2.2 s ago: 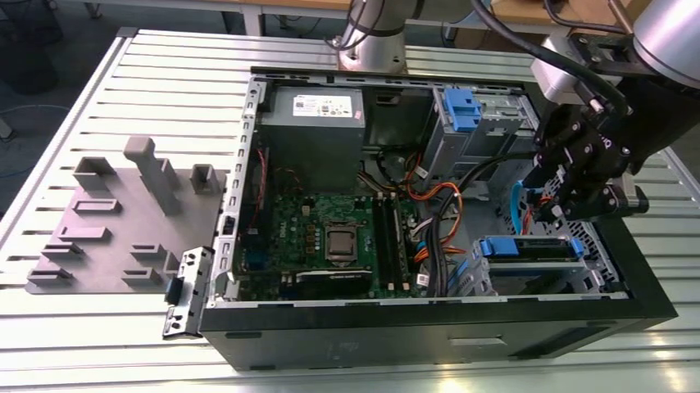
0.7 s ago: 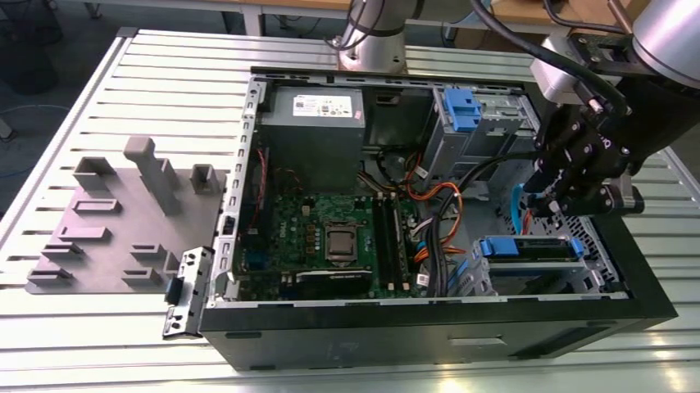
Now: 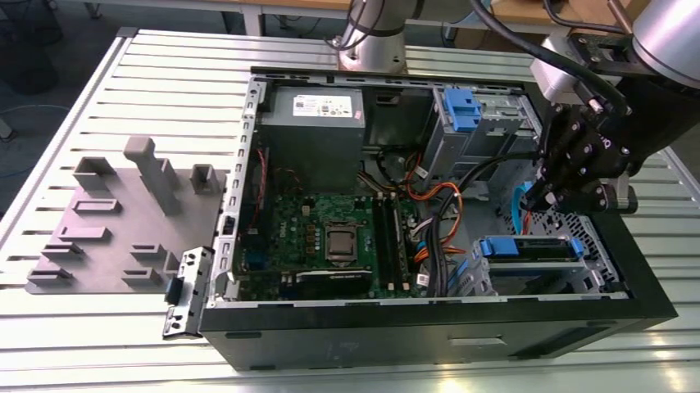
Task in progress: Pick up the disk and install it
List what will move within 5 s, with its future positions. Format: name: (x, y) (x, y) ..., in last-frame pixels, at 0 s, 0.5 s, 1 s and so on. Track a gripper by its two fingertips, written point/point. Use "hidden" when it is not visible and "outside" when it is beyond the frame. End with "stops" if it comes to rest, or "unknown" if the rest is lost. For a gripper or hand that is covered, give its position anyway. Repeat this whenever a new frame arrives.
gripper: (540, 199)/(542, 204) (540, 199)/(541, 203) (540, 199)/(542, 204) (540, 200)/(542, 204) (539, 201)/(541, 206) (538, 203)/(540, 207) (540, 207)/(542, 212) (541, 212)/(543, 217) (542, 215)/(544, 220) (545, 218)/(547, 223) (548, 221)/(551, 226)

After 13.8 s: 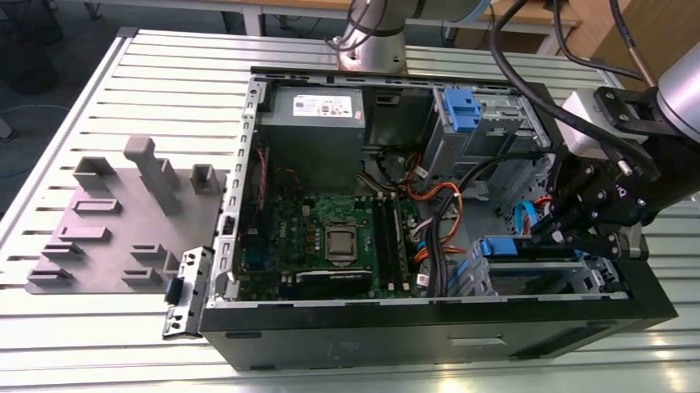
gripper: (546, 234)/(548, 239) (547, 234)/(548, 239) (545, 236)/(547, 241) (545, 236)/(547, 241) (544, 233)/(548, 244) (544, 229)/(550, 246) (550, 223)/(556, 239) (550, 222)/(557, 238) (550, 222)/(557, 238) (557, 222)/(563, 238) (561, 221)/(568, 238)

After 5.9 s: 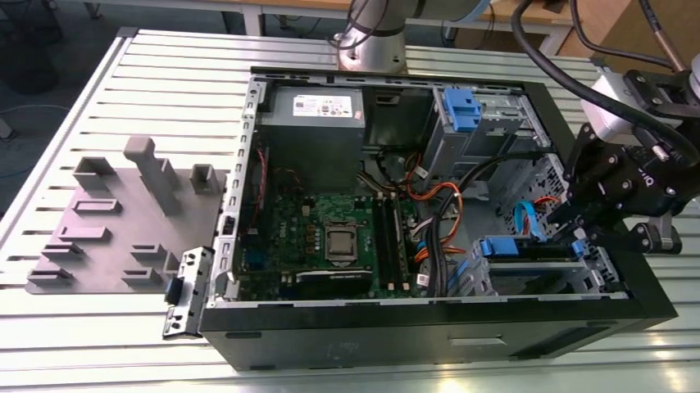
gripper: (562, 220)/(569, 236) (567, 215)/(574, 232) (567, 215)/(575, 231) (567, 214)/(575, 231) (567, 213)/(574, 230) (566, 213)/(574, 229) (565, 211)/(572, 227) (564, 208)/(571, 224) (561, 203)/(568, 219) (556, 195)/(563, 210) (552, 189)/(559, 204)

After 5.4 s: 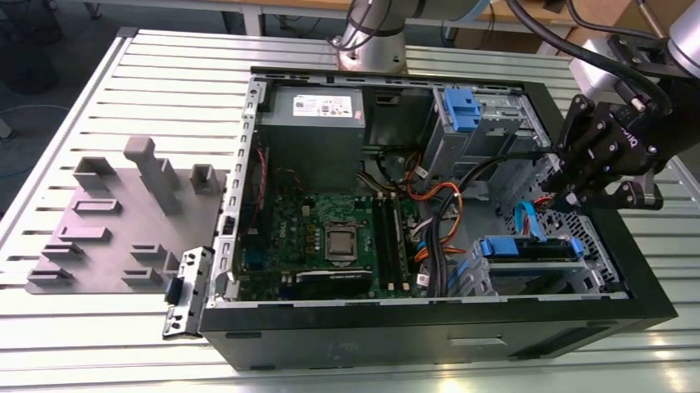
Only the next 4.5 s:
gripper: (555, 189)/(561, 204) (557, 191)/(563, 206) (560, 192)/(567, 207) (567, 193)/(574, 208) (572, 194)/(579, 209) (572, 195)/(578, 210) (572, 195)/(578, 210) (573, 198)/(577, 207) stops

